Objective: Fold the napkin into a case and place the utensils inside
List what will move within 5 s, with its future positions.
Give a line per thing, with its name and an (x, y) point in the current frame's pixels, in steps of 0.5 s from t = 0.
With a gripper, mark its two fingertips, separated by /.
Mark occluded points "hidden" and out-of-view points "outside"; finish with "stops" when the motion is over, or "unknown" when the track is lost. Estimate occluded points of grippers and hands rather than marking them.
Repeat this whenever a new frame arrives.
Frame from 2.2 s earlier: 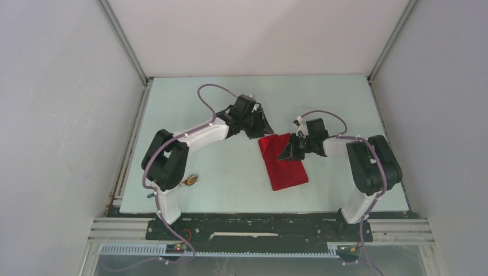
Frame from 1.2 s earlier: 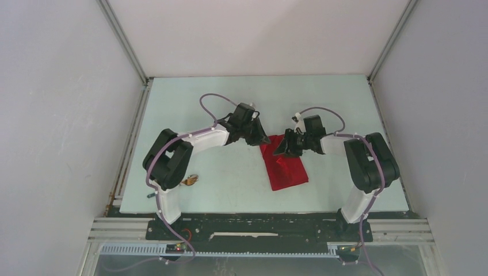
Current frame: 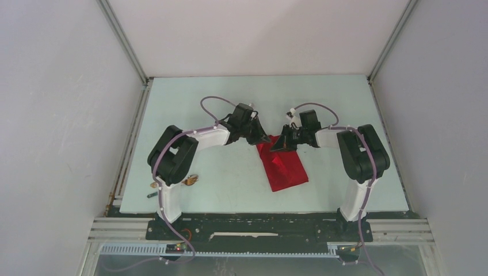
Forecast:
robot's right gripper: (271, 150)/(271, 150) (270, 150)/(270, 150) (271, 151)/(271, 151) (268, 144)/(276, 144) (257, 155)/(260, 156) (265, 171)/(267, 172) (270, 186)/(273, 187) (278, 179)/(281, 180) (279, 177)/(283, 180) (289, 163)/(298, 167) (301, 167)/(309, 175)

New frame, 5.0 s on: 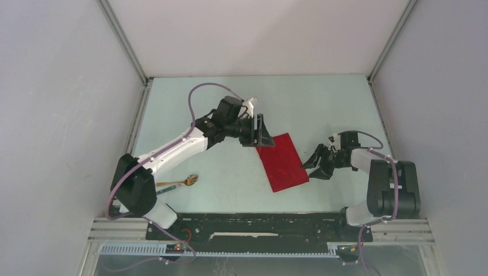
robot's left gripper: (265, 145)/(274, 144) (259, 166)/(270, 166) (270, 174)/(286, 178) (297, 189)/(314, 197) (293, 193)/(303, 198) (293, 194)/(293, 194) (290, 182)/(290, 182) (290, 185)/(290, 185) (290, 186)/(290, 186) (291, 187)/(291, 187) (291, 190)/(291, 190)
robot's right gripper: (302, 168)/(309, 175) (303, 173)/(305, 176) (294, 181)/(300, 186) (324, 165)/(332, 176) (331, 165)/(340, 176) (321, 163)/(330, 174) (300, 164)/(309, 176) (287, 163)/(293, 173) (292, 155)/(294, 161) (294, 157)/(294, 157) (294, 154)/(294, 154)

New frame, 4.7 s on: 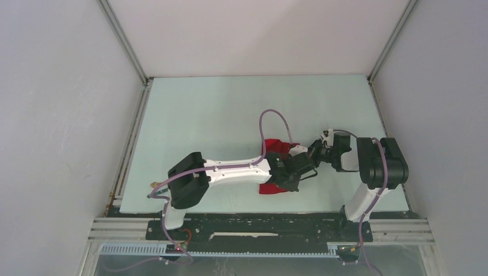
red cloth napkin: (280, 167) (277, 166) (272, 167) (267, 167) (262, 168) (261, 168) stops
robot's left gripper: (292, 188)/(292, 188) (289, 189)/(289, 189) (281, 189)/(281, 189) (268, 192)/(268, 192) (258, 195)/(264, 195) (252, 173)/(264, 172) (258, 168)/(264, 167) (254, 168)/(254, 168) stops
robot's right gripper: (294, 156)/(294, 156) (290, 152)/(290, 152) (282, 152)/(282, 152) (269, 154)/(269, 154) (262, 155)/(262, 155) (259, 155)/(259, 155) (257, 155)/(257, 155) (252, 155)/(259, 156) (258, 143)/(270, 146) (257, 145)/(264, 148) (257, 146)/(257, 146)

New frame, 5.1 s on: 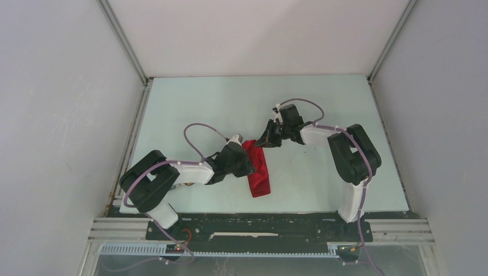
robot's left gripper: (255, 170)/(255, 170) (241, 166)/(254, 163) (244, 145)/(247, 145) (242, 149)/(246, 150) (241, 148)/(244, 149) stops
robot's right gripper: (256, 145)/(256, 145) (250, 146)/(250, 146) (250, 146)/(250, 146) (250, 147)/(250, 147) (250, 147)/(250, 147) (245, 149)/(245, 149) (244, 151)/(244, 151) (245, 146)/(247, 148) (242, 152)/(242, 152) stops

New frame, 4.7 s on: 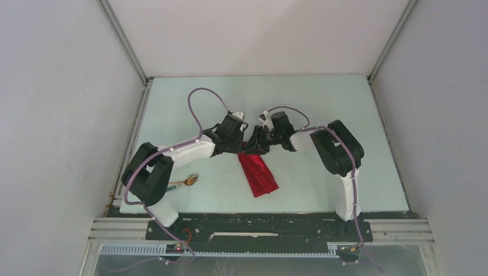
robot's right gripper: (242, 151)/(245, 153) (237, 151)/(237, 151) (241, 147)/(244, 148) (252, 150)/(254, 151) (244, 157)/(244, 157) (240, 156)/(240, 156) (241, 155)/(241, 155) (241, 155)/(241, 155) (243, 155)/(245, 156) (237, 175)/(247, 167) (243, 177)/(250, 171)

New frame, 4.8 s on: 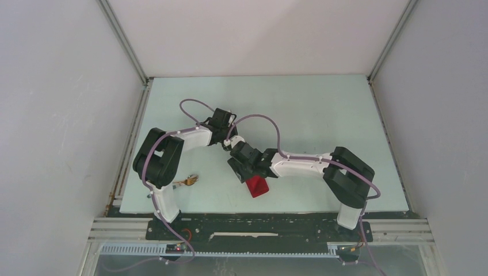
robot's left gripper: (243, 148)/(243, 148) (243, 148)/(243, 148) (240, 148)/(242, 148) (207, 127)/(216, 123) (208, 150)/(217, 145) (232, 154)/(239, 151) (249, 147)/(249, 147) (250, 150)/(250, 150) (248, 141)/(252, 138) (247, 148)/(250, 146) (238, 138)/(244, 134)
robot's right gripper: (240, 176)/(249, 169) (242, 176)/(250, 169) (246, 170)/(246, 170) (243, 173)/(243, 173) (243, 170)/(243, 170) (256, 168)/(257, 169) (264, 176)/(269, 175) (263, 193)/(267, 192) (258, 189)/(265, 186) (255, 200)/(260, 199) (255, 198)/(263, 195)

